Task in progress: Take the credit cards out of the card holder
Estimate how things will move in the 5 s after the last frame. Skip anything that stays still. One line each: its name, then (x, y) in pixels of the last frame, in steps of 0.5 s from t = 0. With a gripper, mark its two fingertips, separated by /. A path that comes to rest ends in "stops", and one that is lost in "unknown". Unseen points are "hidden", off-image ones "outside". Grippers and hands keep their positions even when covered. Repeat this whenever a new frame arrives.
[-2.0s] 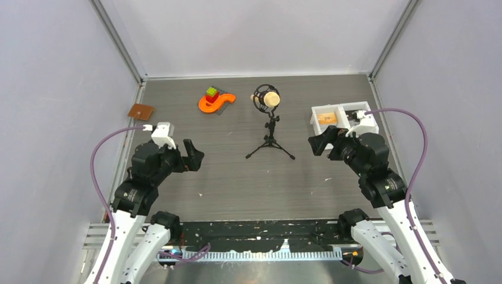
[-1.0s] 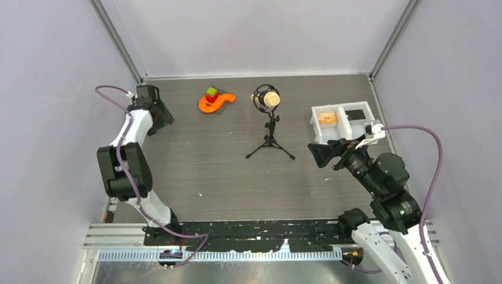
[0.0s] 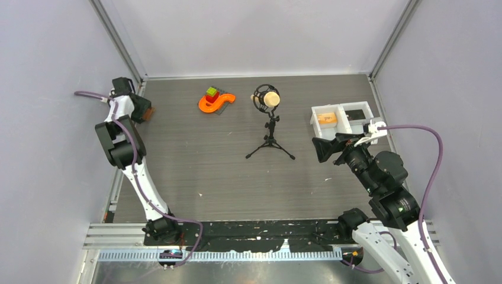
robot's left gripper: (145, 119)/(149, 109) (155, 122)/(155, 121) (152, 97)/(155, 95) (146, 90)/(152, 90) (147, 95)/(152, 98) (147, 102)/(153, 107) (141, 93)/(147, 97) (141, 87)/(149, 86) (140, 107)/(146, 101) (146, 114)/(149, 107) (148, 118)/(149, 112)
robot's right gripper: (313, 137)/(335, 133) (317, 135)/(340, 132) (324, 139)/(347, 134) (330, 139)/(354, 135) (338, 140)/(363, 136) (342, 139)/(367, 136) (341, 136)/(367, 134) (343, 133)/(368, 132) (350, 134)/(375, 134) (354, 135)/(379, 135) (360, 136)/(385, 137)

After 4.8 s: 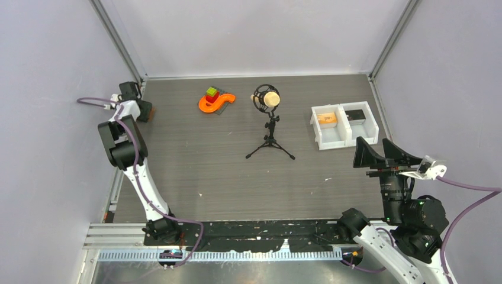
robot's left gripper: (147, 117)/(149, 110) (153, 120)/(153, 117) (164, 122)/(165, 120) (140, 118)/(142, 113) (142, 125)/(144, 117) (144, 127)/(146, 120) (144, 125)/(145, 117) (145, 120)/(146, 114) (146, 117)/(146, 116) (151, 119)/(151, 119) (143, 102)/(143, 100)
robot's right gripper: (358, 135)/(383, 136) (363, 136)/(387, 138) (367, 138)/(390, 139) stops

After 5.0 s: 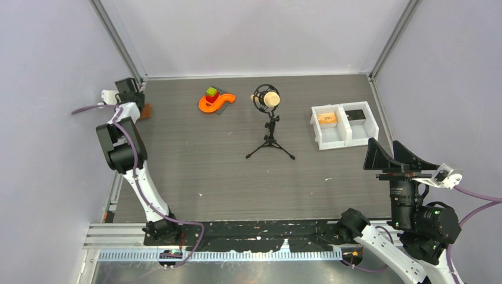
brown leather card holder: (140, 111) (139, 112) hidden hidden (130, 120) hidden hidden hidden hidden hidden hidden
robot's left gripper: (141, 100)/(141, 98) (147, 104)/(147, 102) (152, 116)/(151, 115) (142, 118)/(142, 112) (128, 117)/(130, 109) (116, 105)/(124, 102) (130, 120)/(137, 122) (129, 121)/(136, 123) (124, 125)/(130, 128) stops

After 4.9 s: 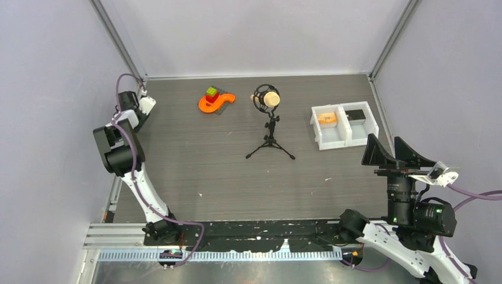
robot's left gripper: (127, 124)/(134, 128) (124, 120)/(131, 124) (126, 121)/(133, 126) (129, 123)/(135, 128) (125, 122)/(130, 127) (128, 125)/(129, 126) (135, 114)/(138, 115) (126, 116)/(137, 112) (134, 123)/(138, 114) (127, 125)/(127, 115) (128, 132)/(126, 123)

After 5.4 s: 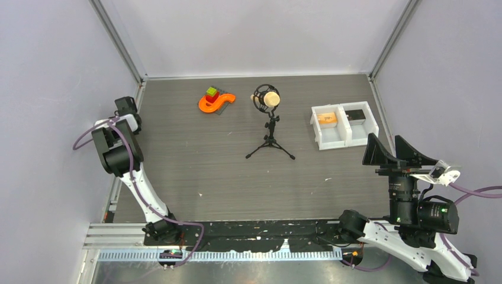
brown leather card holder: hidden hidden hidden hidden (205, 151) (212, 166) (218, 170) (241, 189) (255, 203) stops
robot's left gripper: (130, 131)/(127, 123) (129, 124)/(129, 124) (128, 124)/(128, 124) (142, 122)/(142, 121) (200, 161)/(200, 159) (194, 167)/(202, 161) (203, 161)/(209, 157) (227, 190)/(233, 187) (224, 186)/(231, 183) (228, 191)/(235, 189) (225, 188)/(232, 186)
robot's right gripper: (370, 132)/(395, 133) (370, 132)/(396, 133) (370, 132)/(396, 133) (368, 132)/(393, 133) (383, 133)/(407, 133) (344, 141)/(365, 137) (307, 162)/(326, 154) (313, 159)/(330, 154) (274, 187)/(286, 180) (258, 205)/(268, 199) (249, 207)/(262, 204)

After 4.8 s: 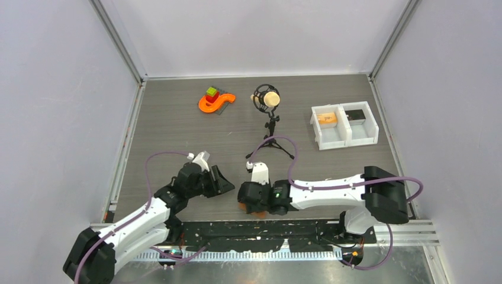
brown leather card holder: (253, 204) hidden hidden hidden (244, 189) stops
robot's left gripper: (226, 188)/(233, 186) (221, 190)/(229, 187) (221, 186)/(229, 184) (224, 187)/(233, 185) (214, 186)/(224, 182) (218, 189)/(228, 185) (226, 191)/(238, 190) (233, 189)/(241, 190) (230, 189)/(230, 189) stops
robot's right gripper: (248, 205)/(260, 202) (253, 204)/(261, 204) (260, 200)/(260, 199) (244, 191)/(244, 190) (230, 188)/(238, 182) (245, 193)/(260, 182) (256, 189)/(273, 180) (257, 189)/(275, 180) (247, 196)/(265, 186) (234, 201)/(253, 190) (237, 199)/(252, 191)

